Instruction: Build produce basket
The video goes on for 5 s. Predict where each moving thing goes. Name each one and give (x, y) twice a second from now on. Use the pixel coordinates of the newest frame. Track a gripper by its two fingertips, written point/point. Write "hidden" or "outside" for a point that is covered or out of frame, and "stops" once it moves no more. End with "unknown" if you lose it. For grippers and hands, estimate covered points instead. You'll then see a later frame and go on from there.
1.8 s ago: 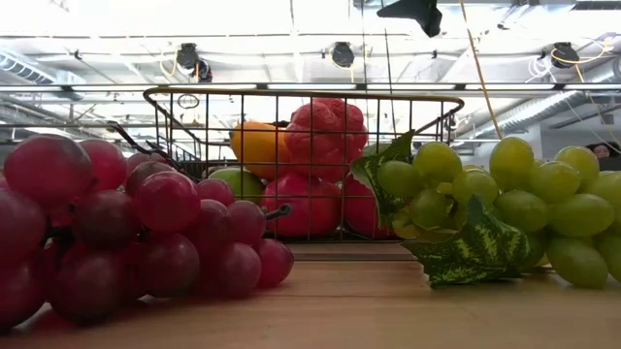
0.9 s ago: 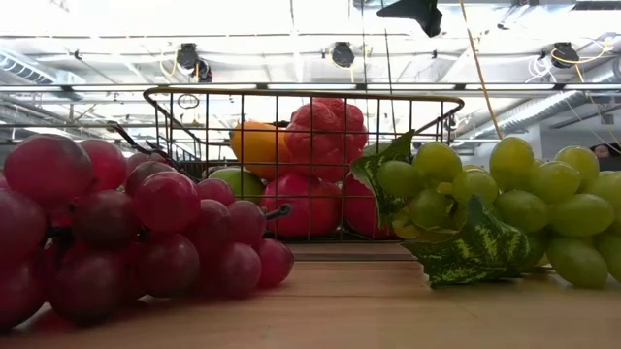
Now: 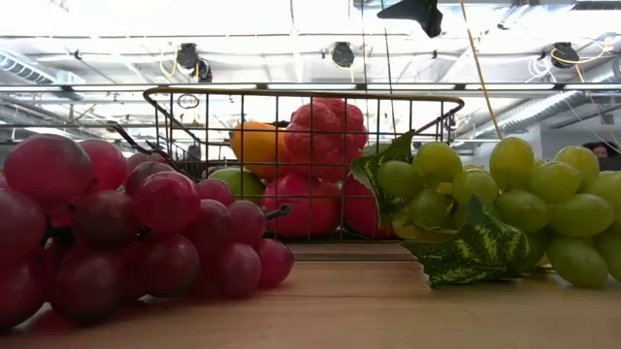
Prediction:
yellow banana: hidden hidden hidden hidden hidden hidden (312, 4) (310, 33) (282, 81) (249, 132) (236, 152)
robot's left gripper: outside outside outside outside outside outside outside (331, 18)/(337, 12) (309, 83)/(310, 83) (298, 99)/(294, 99) (275, 65)/(284, 48)
robot's right gripper: outside/(378, 14) outside/(378, 14) outside/(378, 14) outside/(377, 14) outside/(377, 14) (389, 8)/(392, 35) (390, 9)/(392, 37) outside/(396, 30) outside/(410, 10) outside/(412, 13) outside/(463, 23)

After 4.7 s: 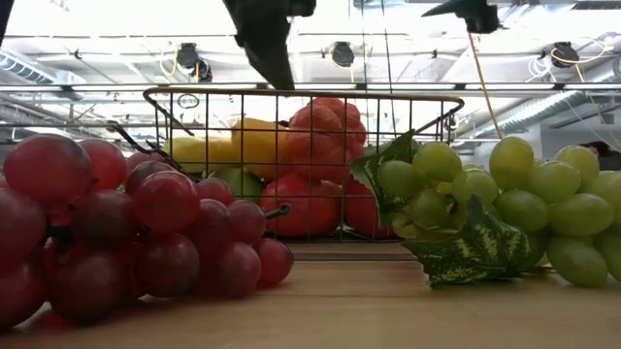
robot's left gripper: (290, 96)/(292, 91) (258, 60)/(264, 46) (238, 61)/(239, 53) (238, 57)/(241, 49) (233, 47)/(238, 37) (231, 43)/(236, 32) (251, 36)/(260, 22) (262, 33)/(271, 17) (245, 40)/(250, 27) (248, 31)/(251, 18) (278, 17)/(284, 3)
robot's right gripper: outside/(420, 15) outside/(519, 18) outside outside outside outside outside outside outside outside outside

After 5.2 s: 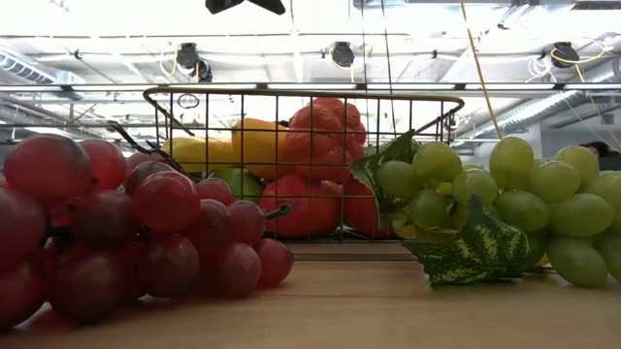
robot's left gripper: (284, 12)/outside (285, 18)/(290, 5) (285, 19)/(290, 6) (287, 33)/(292, 23) (287, 48)/(293, 40) (282, 49)/(287, 42) (209, 73)/(212, 67) (185, 60)/(187, 54) (182, 47)/(185, 41) (181, 41)/(184, 34) (181, 41)/(186, 35)
robot's right gripper: outside outside outside outside outside outside outside outside outside (417, 40)/(419, 43) (417, 54)/(423, 64)

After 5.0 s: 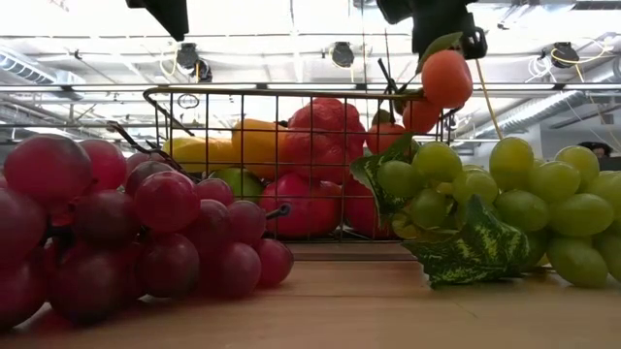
tangerine cluster with leaves: (420, 103) (420, 103) (420, 103) (405, 70) (394, 71) (396, 117) (397, 126) stops
robot's left gripper: (181, 41)/(186, 35) (186, 42)/(190, 37) (185, 42)/(190, 37) (179, 34)/(183, 27) (180, 34)/(184, 27) (161, 47)/(168, 44) (126, 111)/(136, 113) (79, 147)/(93, 154) (70, 177)/(79, 192) (63, 197)/(71, 209) (53, 214)/(55, 222)
robot's right gripper: (417, 54)/(423, 64) outside/(395, 14) (376, 49)/(372, 68) (373, 67)/(372, 69) (341, 53)/(341, 54) (353, 70)/(353, 80) outside/(387, 8) (402, 16)/(403, 28) (398, 28)/(395, 39) (389, 14)/(390, 31) outside

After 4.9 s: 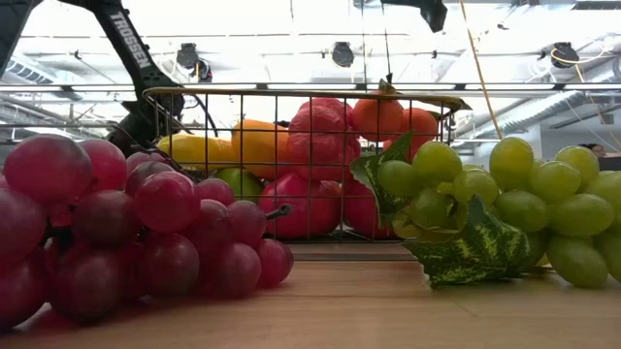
green lime: hidden hidden hidden hidden hidden hidden (142, 117) (174, 2) hidden hidden hidden
robot's left gripper: (44, 214)/(48, 225) (80, 183)/(87, 187) (133, 116)/(143, 111) (109, 177)/(131, 174) (121, 206)/(144, 210) (122, 214)/(137, 216) (147, 134)/(162, 123) outside outside outside outside

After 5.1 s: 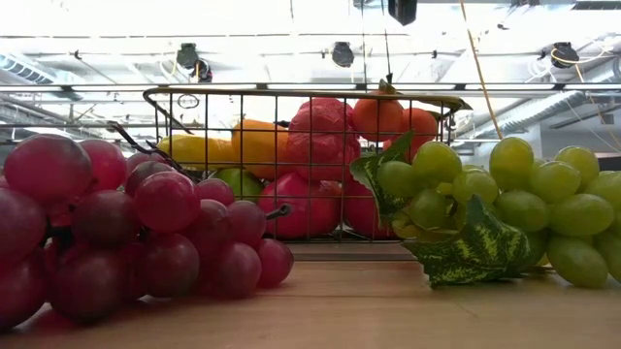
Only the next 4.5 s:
green lime: hidden hidden hidden hidden hidden (244, 51) (241, 106) hidden hidden hidden
robot's left gripper: outside outside outside outside outside (252, 40)/(256, 10) (242, 126)/(252, 111) (231, 136)/(246, 117) (247, 113)/(259, 88) (245, 78)/(258, 48)
robot's right gripper: outside outside outside outside outside outside outside outside/(452, 15) (436, 5)/(441, 26) (430, 29)/(441, 48)

